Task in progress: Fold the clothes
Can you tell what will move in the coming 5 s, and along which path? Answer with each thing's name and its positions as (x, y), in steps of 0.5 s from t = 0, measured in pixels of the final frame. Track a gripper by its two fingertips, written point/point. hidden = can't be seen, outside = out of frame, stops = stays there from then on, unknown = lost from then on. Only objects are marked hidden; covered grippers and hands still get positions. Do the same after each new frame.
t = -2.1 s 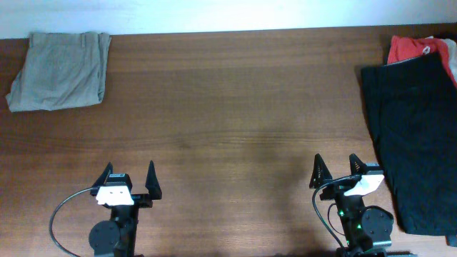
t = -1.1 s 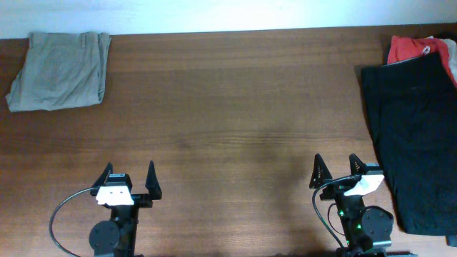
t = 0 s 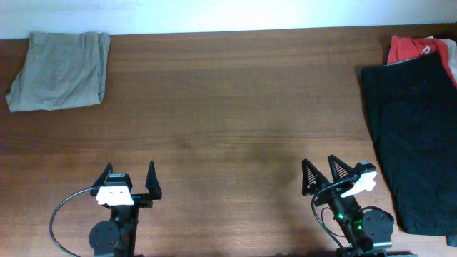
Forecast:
black shorts: (418, 145) (418, 145) (418, 145) (418, 145) (418, 145) (418, 145) (423, 139) (345, 128) (260, 134) (238, 141) (235, 142)
robot's right gripper: (305, 160)/(330, 156) (320, 149)/(352, 142) (355, 50)/(396, 55) (354, 75)/(387, 75) (357, 82)/(389, 83) (374, 85)/(376, 86) (395, 70)/(395, 70) (274, 49)/(274, 49) (175, 113)/(175, 112) (230, 91)/(262, 89) (305, 139)/(336, 150)

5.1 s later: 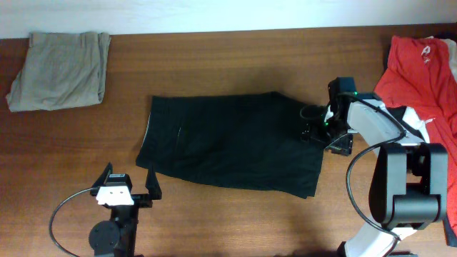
black shorts: (235, 142) (234, 138) (238, 132) (240, 128) stops
robot's left gripper: (112, 164)/(150, 162) (112, 164)/(150, 162) (112, 164)/(150, 162) (112, 164)/(150, 162) (112, 164)/(150, 162) (109, 165)/(148, 162) (101, 153)/(146, 155) (123, 97)/(158, 100) (135, 128)/(162, 121) (143, 140)/(167, 133) (157, 144)/(172, 139)
robot's right gripper: (304, 141)/(332, 151) (313, 133)/(313, 133) (306, 107)/(319, 112) (320, 99)/(349, 113) (343, 106)/(370, 125) stops

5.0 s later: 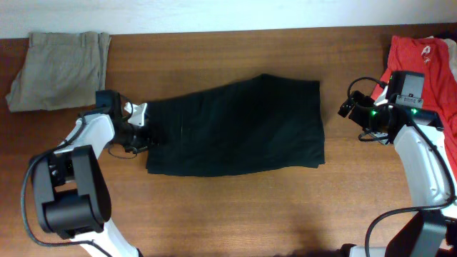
black shorts: (241, 128) (233, 126) (189, 115) (169, 105) (185, 109) (191, 109) (200, 109) (211, 108) (216, 108) stops
robot's left gripper: (157, 144)/(172, 139) (153, 144)/(153, 144) (116, 108)/(116, 108) (115, 97)/(115, 97) (153, 87)/(153, 87) (191, 86)/(191, 86) (214, 96)/(214, 96) (228, 100)/(229, 100) (229, 88)/(247, 96) (155, 89)/(183, 88) (162, 106)/(187, 103)

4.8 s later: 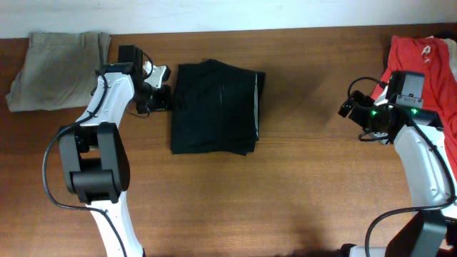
black shorts: (216, 108) (216, 108) (219, 106) (174, 81) (103, 59) (80, 56) (77, 62) (75, 69) stops
robot's left gripper: (161, 107)/(187, 104) (168, 110)/(192, 107) (191, 105)/(192, 105) (144, 67)/(144, 67) (80, 41)/(80, 41) (49, 34)/(49, 34) (35, 42)/(35, 42) (25, 58)/(29, 57) (57, 82)/(57, 82) (57, 63)/(57, 63) (96, 89)/(96, 89)

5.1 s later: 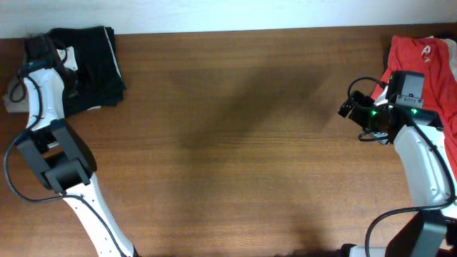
robot's left gripper: (93, 84)/(93, 84) (70, 32)/(70, 32) (78, 45)/(82, 44) (67, 3)/outside stops
robot's right gripper: (342, 107)/(370, 126) (342, 107)/(370, 126) (342, 107)/(370, 126) (342, 107)/(370, 126) (358, 93)/(388, 113) (389, 103)/(429, 122) (360, 135)/(399, 148) (341, 150)/(376, 157) (336, 147)/(370, 152) (326, 153)/(361, 155) (326, 153)/(361, 155)

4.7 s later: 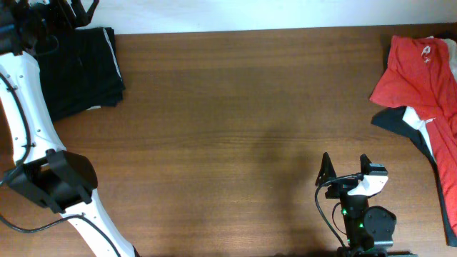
robot's left gripper: (67, 3)/outside (67, 3)/outside (67, 3)/outside (111, 9)/(142, 11) (154, 114)/(188, 122) (145, 148)/(182, 159) (127, 160)/(165, 166) (112, 164)/(152, 162) stops

